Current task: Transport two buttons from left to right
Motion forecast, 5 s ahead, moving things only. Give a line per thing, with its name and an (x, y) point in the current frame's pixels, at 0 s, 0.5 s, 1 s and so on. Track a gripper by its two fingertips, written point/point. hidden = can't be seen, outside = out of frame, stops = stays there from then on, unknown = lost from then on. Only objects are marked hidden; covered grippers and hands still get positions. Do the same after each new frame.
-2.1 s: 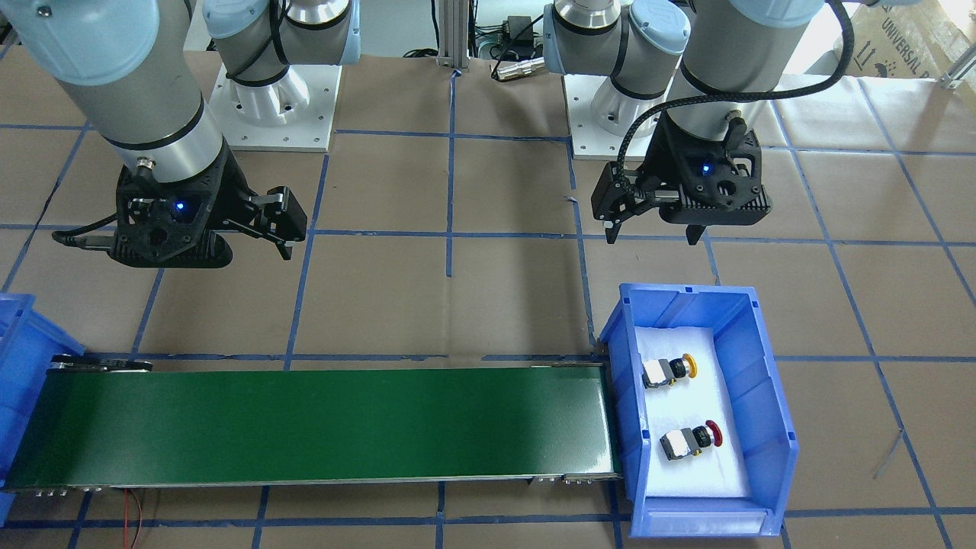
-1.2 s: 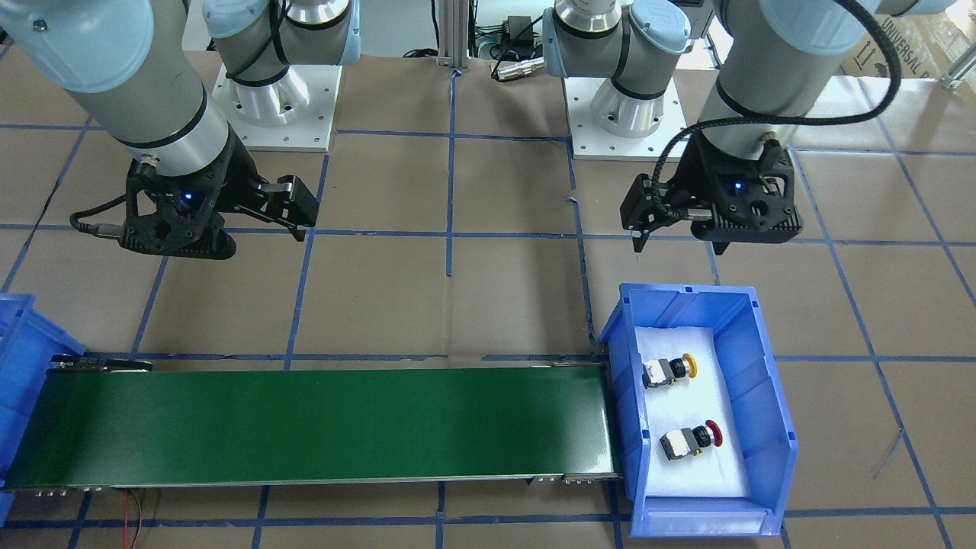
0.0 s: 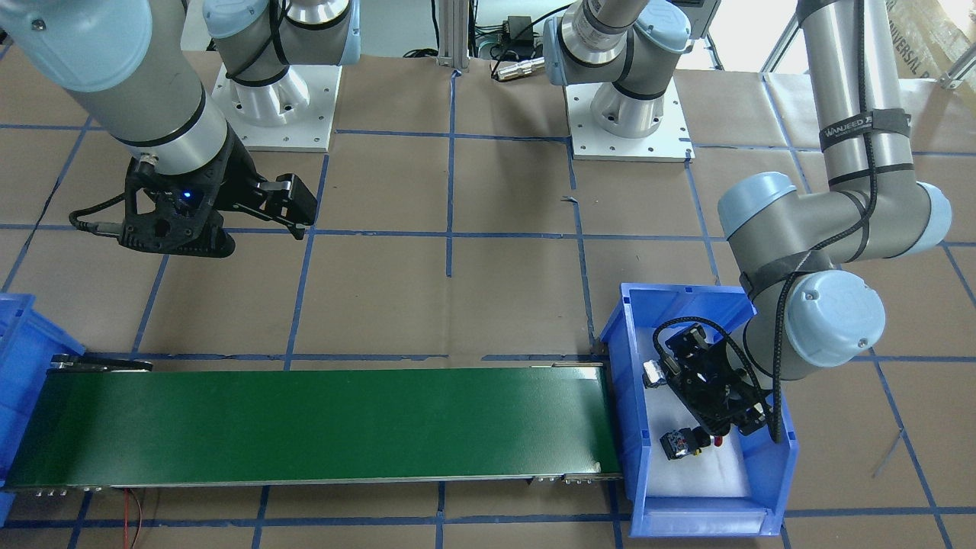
yellow-capped push button: (669, 369) hidden hidden hidden hidden (667, 392) (583, 404) (556, 408) (534, 411) (518, 412) (511, 410)
robot's left gripper: (717, 413)/(674, 364) (709, 412)/(671, 363) (688, 396)/(655, 349) (679, 388)/(657, 356) (707, 390)/(683, 370) (689, 388)/(658, 377) (596, 400)/(564, 400) (547, 403)/(517, 407) (545, 406)/(509, 413) (586, 392)/(520, 400) (693, 381)/(621, 373)
robot's right gripper: (298, 234)/(222, 229) (297, 234)/(221, 229) (294, 233)/(218, 228) (292, 229)/(216, 223) (292, 227)/(215, 221) (291, 228)/(215, 222) (291, 228)/(215, 222) (292, 227)/(216, 221) (295, 228)/(219, 223) (295, 229)/(218, 226) (268, 228)/(187, 226)

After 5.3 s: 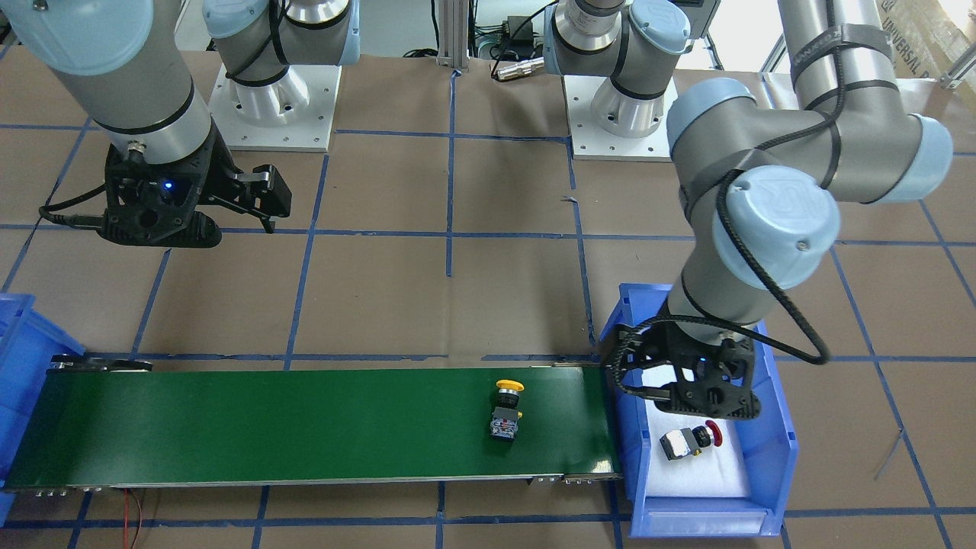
yellow-capped push button: (506, 409) (496, 409) (486, 410) (477, 411) (469, 411) (461, 411) (453, 411) (445, 410) (436, 411) (428, 412) (420, 412)
red-capped push button: (691, 439) (691, 439) (691, 439) (699, 433) (707, 427) (677, 422) (618, 418) (563, 415) hidden hidden (539, 410)
robot's left gripper: (745, 396)/(673, 375) (747, 431)/(694, 381) (718, 471)/(686, 412) (701, 466)/(682, 425) (702, 454)/(684, 429) (715, 405)/(685, 388) (613, 389)/(582, 385) (576, 415)/(547, 414) (573, 413)/(541, 412) (598, 374)/(532, 370) (631, 254)/(562, 250)
robot's right gripper: (268, 229)/(185, 227) (292, 244)/(212, 245) (302, 244)/(225, 246) stops

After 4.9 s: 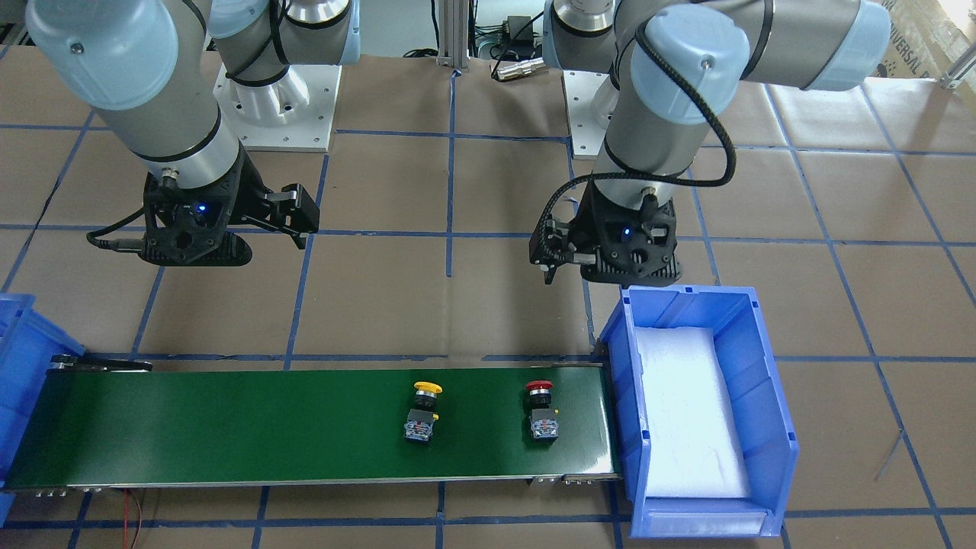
yellow-capped push button: (422, 412) (413, 412) (404, 412) (396, 412) (387, 412) (379, 412) (371, 413) (362, 413) (354, 413) (345, 413) (336, 413)
red-capped push button: (541, 410) (533, 410) (525, 410) (516, 410) (508, 410) (499, 410) (491, 410) (483, 411) (476, 411) (467, 412) (458, 412)
robot's left gripper: (619, 287)/(550, 283) (664, 206)/(595, 205) (673, 233)/(602, 234) (684, 242)/(611, 243) (691, 231)/(618, 232) (680, 248)/(609, 250) (688, 252)/(617, 255) (698, 249)/(625, 252) (701, 277)/(628, 280) (695, 284)/(622, 285) (708, 231)/(633, 231)

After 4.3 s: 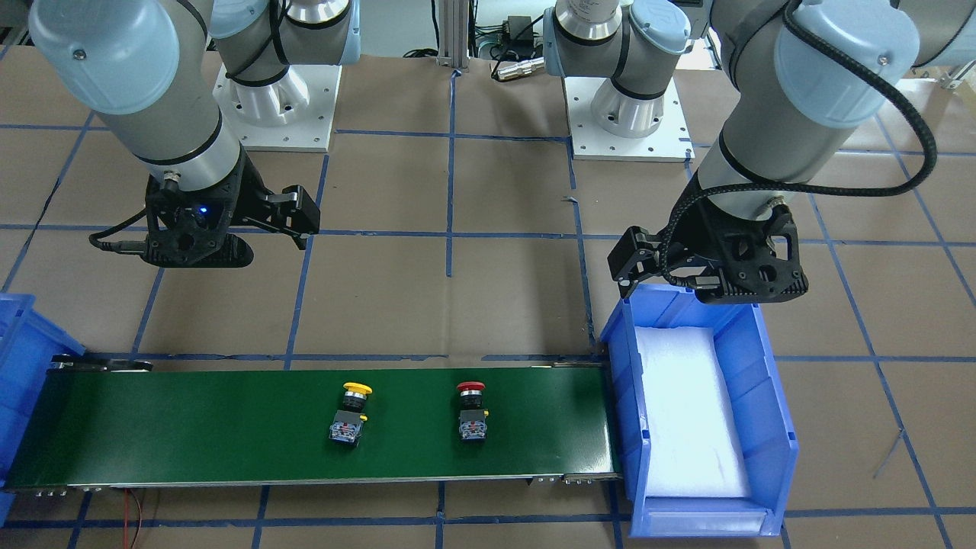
yellow-capped push button: (349, 413) (340, 413) (330, 413) (322, 414) (313, 415) (302, 415) (294, 414) (286, 414) (272, 415) (211, 419) (90, 421)
red-capped push button: (471, 412) (462, 412) (452, 412) (446, 412) (436, 412) (424, 412) (415, 412) (406, 413) (396, 413) (387, 413) (378, 413)
robot's left gripper: (696, 291)/(624, 294) (702, 251)/(627, 250) (710, 213)/(634, 213) (710, 208)/(635, 207) (686, 217)/(612, 215) (681, 216)/(607, 214) (681, 216)/(607, 213) (682, 211)/(608, 208) (688, 208)/(613, 206) (694, 215)/(620, 214) (698, 226)/(625, 225)
robot's right gripper: (300, 244)/(225, 245) (299, 245)/(224, 246) (301, 246)/(226, 247) (298, 280)/(221, 282) (296, 393)/(221, 394) (311, 423)/(243, 423) (314, 429)/(248, 429) (308, 433)/(244, 434) (292, 434)/(257, 434) (261, 444)/(229, 446) (114, 452)/(75, 454)

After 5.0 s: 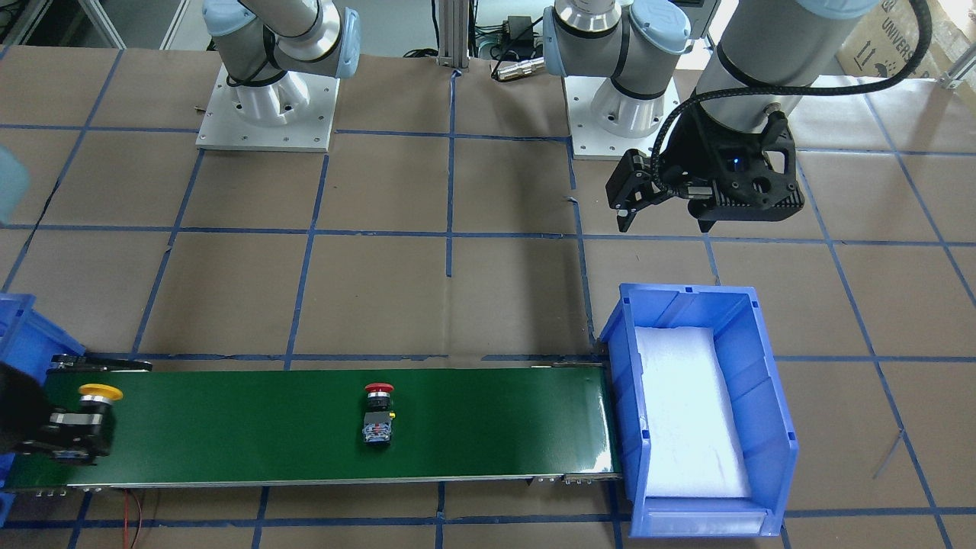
red-capped push button: (378, 413) (369, 414) (360, 415) (350, 415) (340, 415) (330, 415) (320, 415) (309, 415) (300, 415) (286, 415) (242, 418)
robot's left gripper: (698, 226)/(624, 225) (702, 223)/(628, 223) (727, 223)/(654, 226) (728, 228)/(656, 232) stops
robot's right gripper: (118, 452)/(79, 454) outside outside outside outside outside outside (171, 419)/(95, 445) (290, 433)/(215, 454) (310, 433)/(241, 448) (301, 436)/(247, 439)

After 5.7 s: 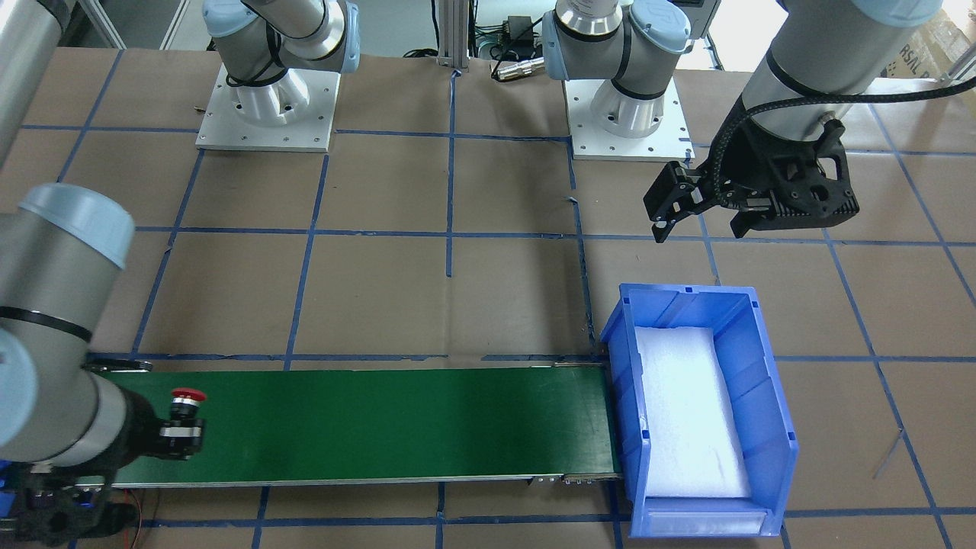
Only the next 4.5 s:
robot's right gripper: (201, 450)/(167, 452) outside outside outside outside outside outside outside outside outside

